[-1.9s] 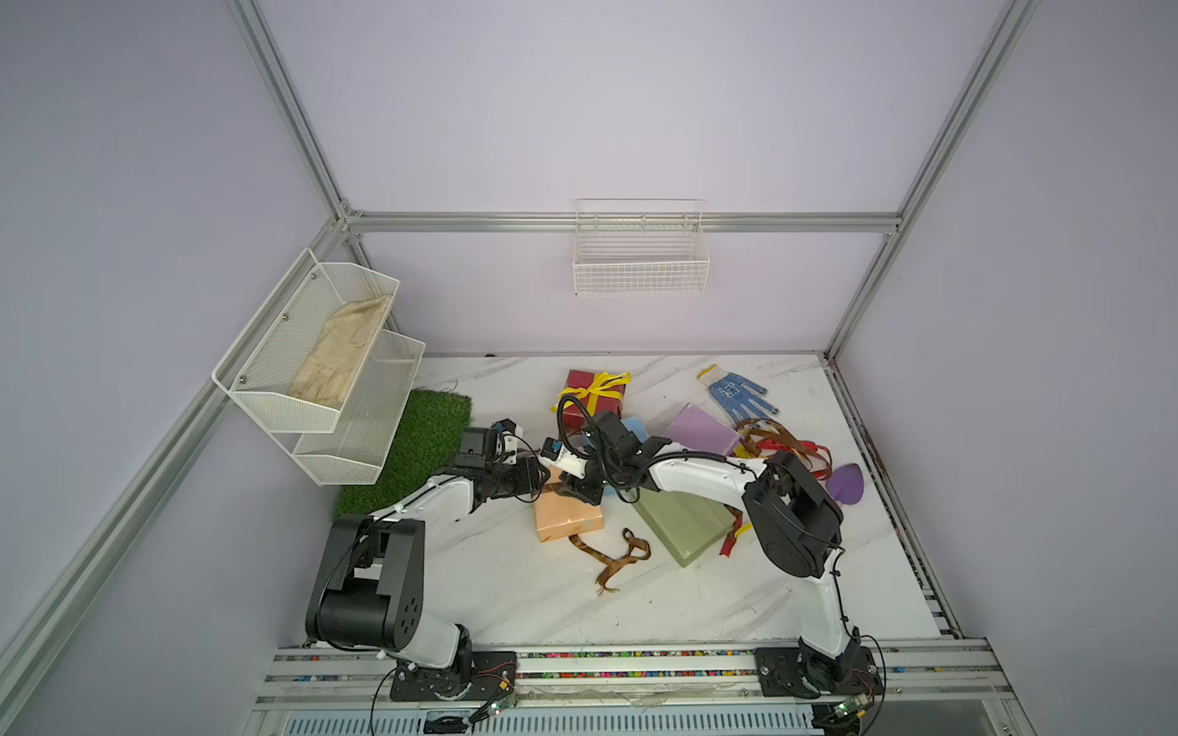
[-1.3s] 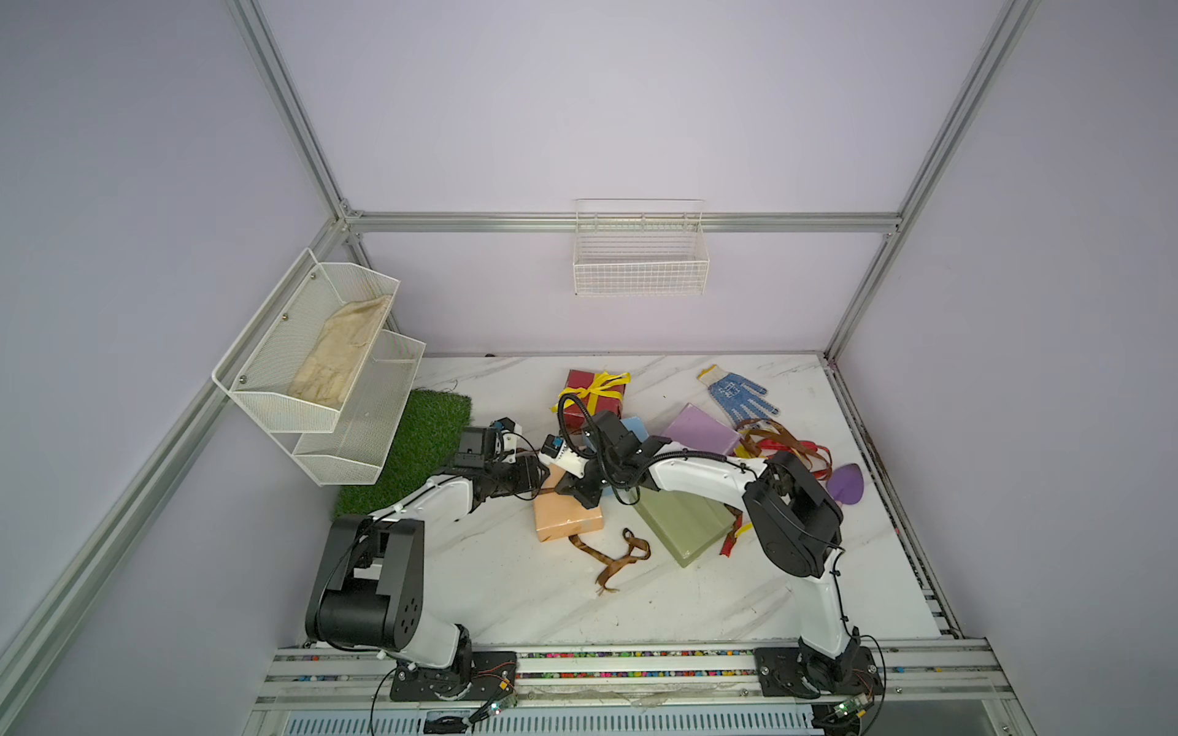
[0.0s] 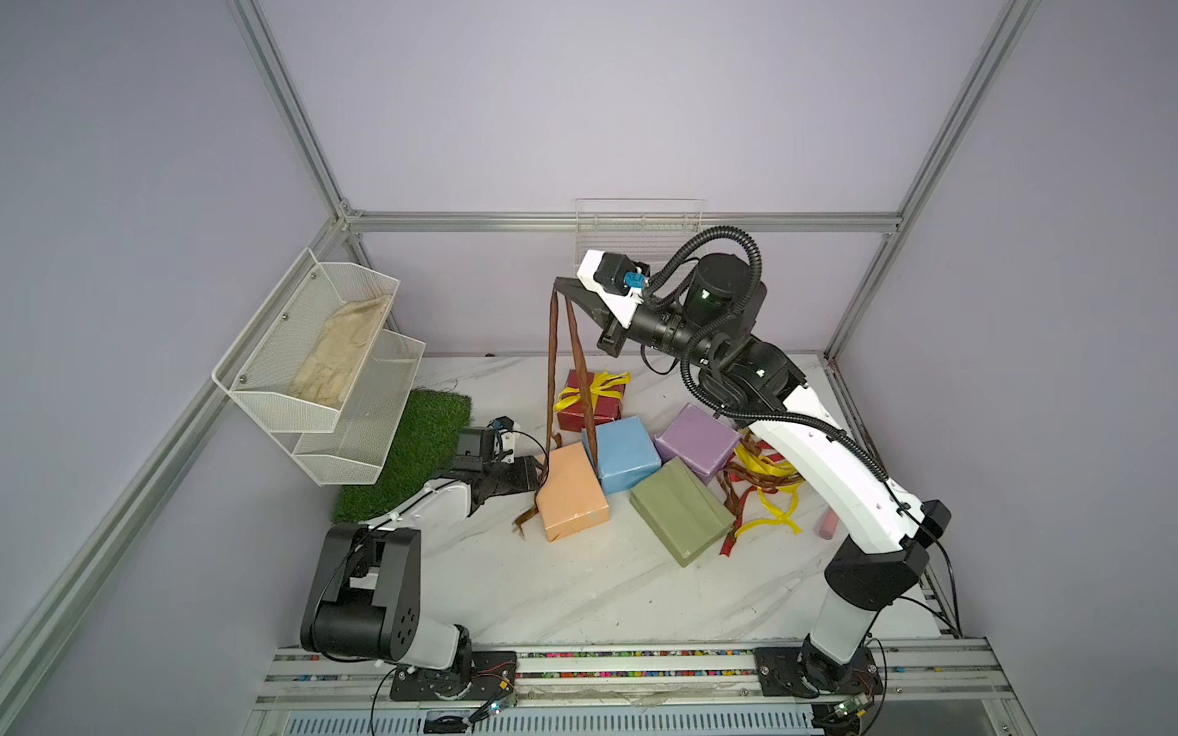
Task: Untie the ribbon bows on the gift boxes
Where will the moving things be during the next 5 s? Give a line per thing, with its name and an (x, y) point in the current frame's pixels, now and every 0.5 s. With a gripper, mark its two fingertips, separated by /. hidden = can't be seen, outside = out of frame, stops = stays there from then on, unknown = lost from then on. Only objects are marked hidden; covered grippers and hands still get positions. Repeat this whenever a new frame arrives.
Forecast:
brown ribbon: (561, 401) (611, 358) (660, 315) (709, 272) (719, 341) (730, 410) (733, 456) (727, 467) stops
robot's left gripper: (529, 475)/(546, 471) (528, 474)/(545, 471) (527, 474)/(545, 471) (521, 466)/(540, 463) (519, 461)/(539, 458) (520, 448)/(540, 445) (525, 444)/(546, 442) (530, 446)/(551, 445) (530, 451)/(551, 451) (537, 444)/(558, 445) (543, 443)/(564, 445)
robot's right gripper: (555, 286)/(555, 285) (620, 190)/(621, 189) (755, 107)/(756, 106) (803, 80)/(804, 79) (790, 116)/(792, 115) (848, 230)/(849, 230) (841, 353)/(842, 353) (792, 431)/(792, 431) (763, 430)/(793, 436) (700, 442)/(717, 440) (676, 460)/(690, 454)

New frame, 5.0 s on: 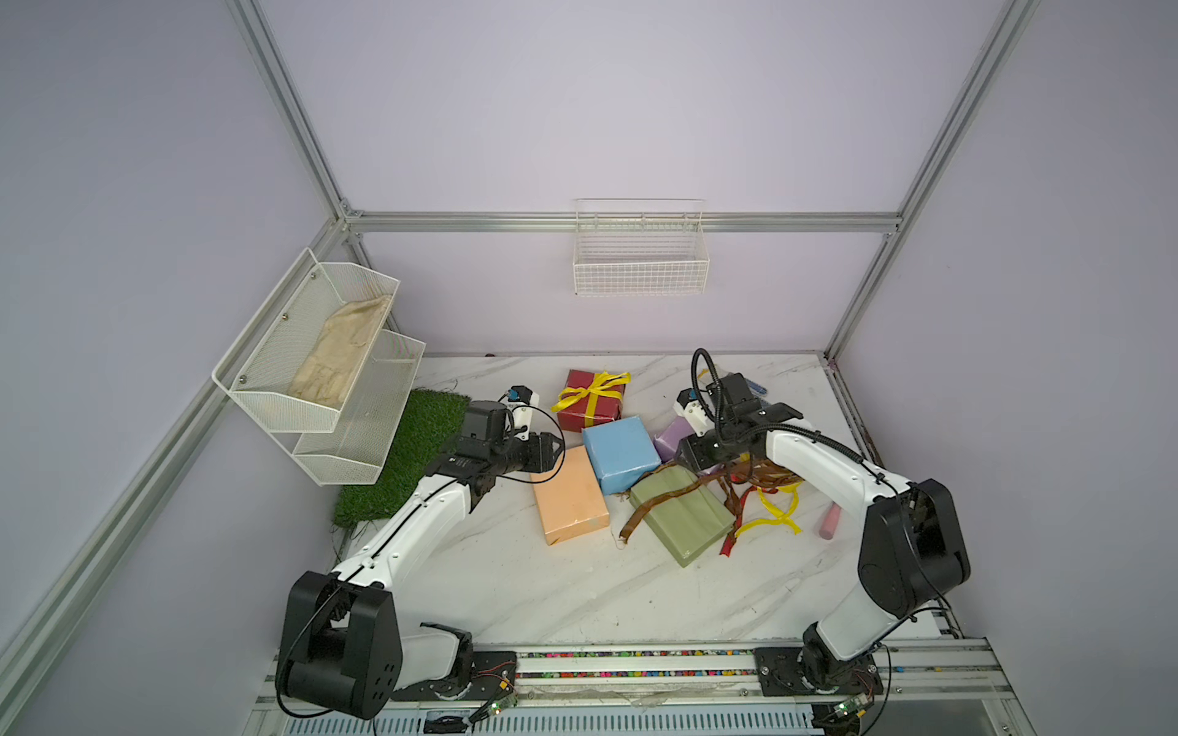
brown ribbon: (723, 473) (723, 473) (723, 473) (723, 473) (723, 473) (723, 473) (722, 476) (720, 478) (716, 478) (731, 474) (769, 464)
robot's right gripper: (676, 460)/(690, 454) (673, 470)/(684, 463) (673, 464)/(686, 453) (678, 467)/(691, 456) (688, 459)/(688, 459) (694, 477)/(696, 476) (679, 504)/(696, 492) (669, 502)/(685, 486) (662, 499)/(668, 493) (698, 463)/(698, 463) (797, 449)/(798, 449)

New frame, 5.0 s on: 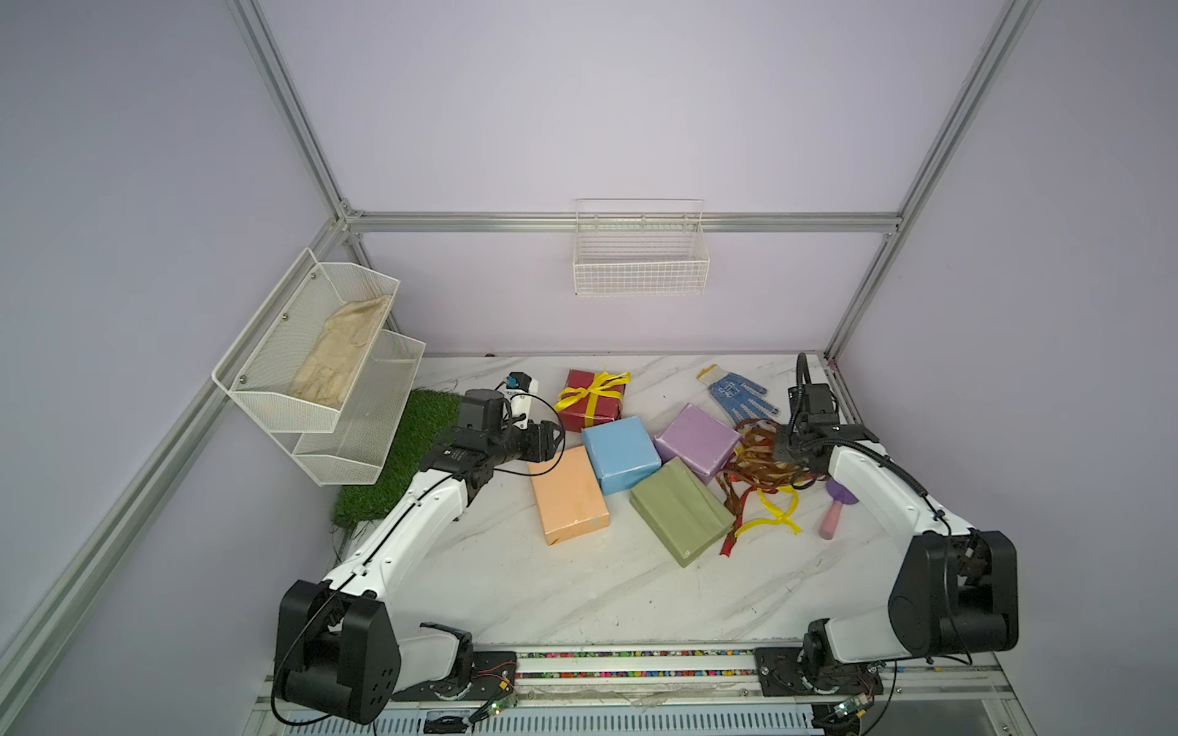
yellow ribbon: (593, 392) (593, 392) (593, 392) (593, 392) (592, 392) (591, 392) (587, 392) (582, 390) (580, 392) (577, 406) (574, 418)
robot's left gripper: (540, 429)/(565, 432) (540, 426)/(565, 428) (539, 403)/(563, 404) (547, 406)/(568, 408) (557, 411)/(567, 412) (559, 407)/(559, 407) (564, 391)/(564, 391) (546, 351)/(546, 351) (524, 345)/(524, 345) (502, 375)/(517, 373) (508, 400)/(534, 397)
robot's right gripper: (797, 449)/(798, 449) (780, 428)/(815, 433) (656, 409)/(678, 405) (619, 393)/(637, 392) (605, 403)/(622, 402) (602, 403)/(621, 401) (602, 403)/(621, 399) (602, 403)/(621, 399) (606, 409)/(625, 402) (612, 404)/(624, 397) (606, 409)/(616, 402)

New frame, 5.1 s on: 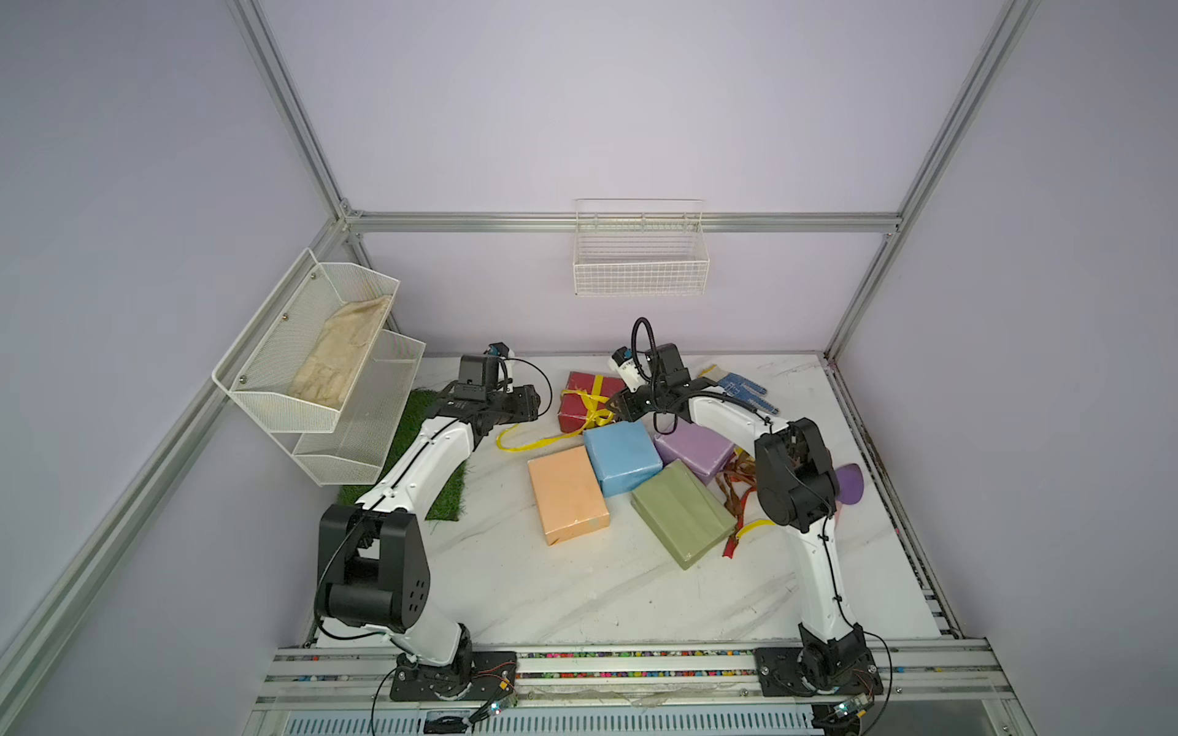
robot's left gripper: (514, 402)/(540, 399) (548, 406)/(571, 408) (568, 408)/(588, 412) (588, 414)/(607, 421) (523, 398)/(553, 400) (504, 402)/(536, 402) (524, 419)/(554, 420) (532, 419)/(561, 420) (535, 421)/(563, 423) (540, 421)/(567, 423) (576, 403)/(587, 405)
robot's right gripper: (604, 406)/(613, 401) (601, 397)/(602, 397) (597, 364)/(597, 364) (591, 359)/(591, 359) (549, 397)/(549, 397) (551, 405)/(564, 398) (583, 392)/(598, 385) (590, 399)/(604, 393) (594, 398)/(609, 392) (603, 397)/(604, 397) (607, 395)/(607, 395)

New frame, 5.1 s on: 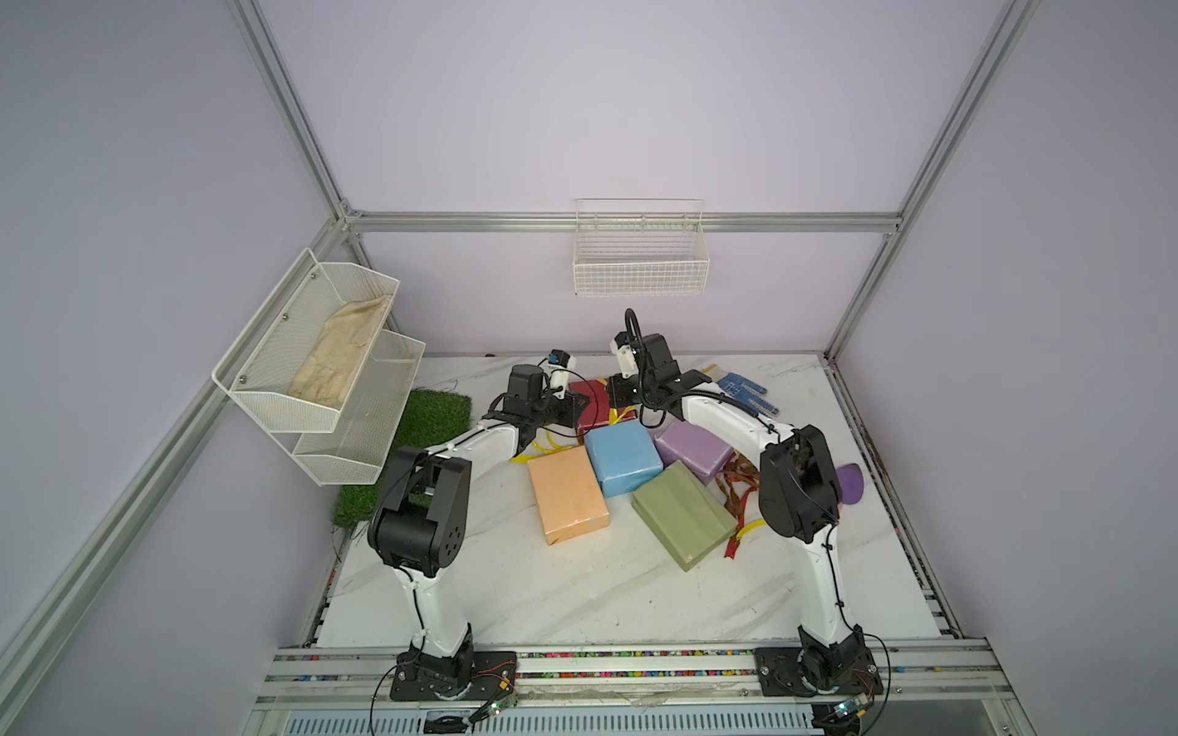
yellow ribbon: (583, 427) (596, 412) (631, 383) (666, 354) (736, 357) (824, 402) (804, 439) (773, 473) (764, 496) (764, 506) (763, 509)
robot's left gripper: (584, 399)/(589, 400) (598, 408)/(599, 408) (599, 406)/(601, 406) (600, 403)/(602, 403) (600, 401)/(602, 402) (600, 401)/(602, 402) (596, 400)/(598, 401) (585, 375)/(590, 376) (555, 373)/(573, 377) (502, 402)/(539, 404) (466, 434)/(510, 432)
robot's right gripper: (607, 388)/(607, 388) (605, 364)/(606, 364) (619, 315)/(620, 315) (681, 267)/(682, 267) (853, 242)/(854, 241) (941, 202)/(943, 201) (864, 244)/(865, 244) (847, 306)/(848, 306) (831, 347)/(832, 347) (807, 387)/(808, 387) (758, 415)/(775, 417)

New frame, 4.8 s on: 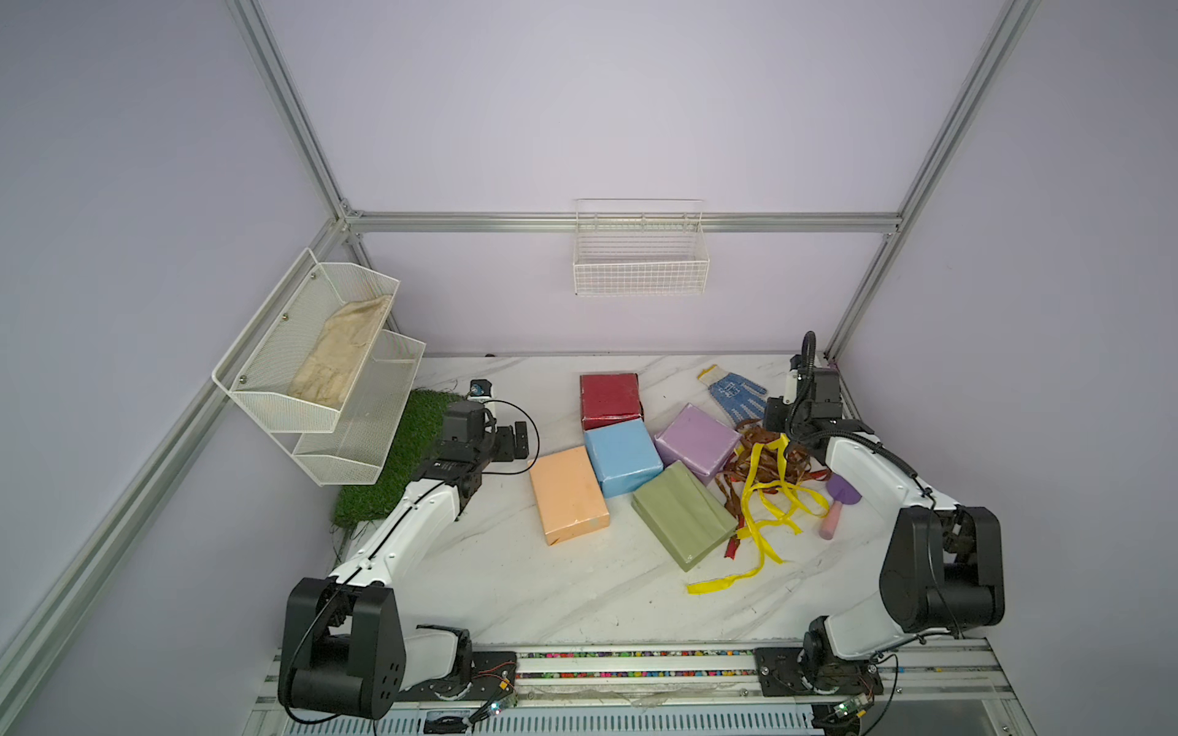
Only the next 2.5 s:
robot's left gripper: (480, 428)/(525, 428) (456, 444)/(501, 440) (458, 452)/(501, 451) stops
robot's right gripper: (777, 407)/(777, 407) (747, 420)/(779, 423) (747, 448)/(786, 453) (742, 460)/(779, 463) (738, 452)/(776, 453) (738, 451)/(776, 452)

